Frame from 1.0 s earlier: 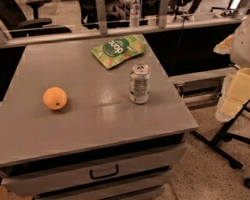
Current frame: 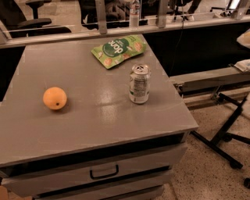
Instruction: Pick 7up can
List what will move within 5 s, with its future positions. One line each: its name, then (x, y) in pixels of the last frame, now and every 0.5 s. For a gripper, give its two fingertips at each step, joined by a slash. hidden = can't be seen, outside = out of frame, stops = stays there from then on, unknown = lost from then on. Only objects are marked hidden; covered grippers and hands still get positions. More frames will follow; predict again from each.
robot gripper: (244, 110)/(238, 39) outside outside (235, 102)/(237, 42) (211, 99)/(221, 46) (194, 97)/(210, 48) (185, 98)/(200, 51) (174, 100)/(190, 54) (161, 101)/(179, 57) (149, 103)/(170, 63) (140, 102)/(162, 64)

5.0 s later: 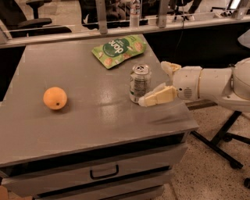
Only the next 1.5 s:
silver 7up can: (140, 84) (140, 84) (141, 79) (143, 73)
robot gripper: (140, 102)/(162, 64) (132, 94)/(148, 65) (131, 82)/(144, 61) (132, 73)/(144, 56)

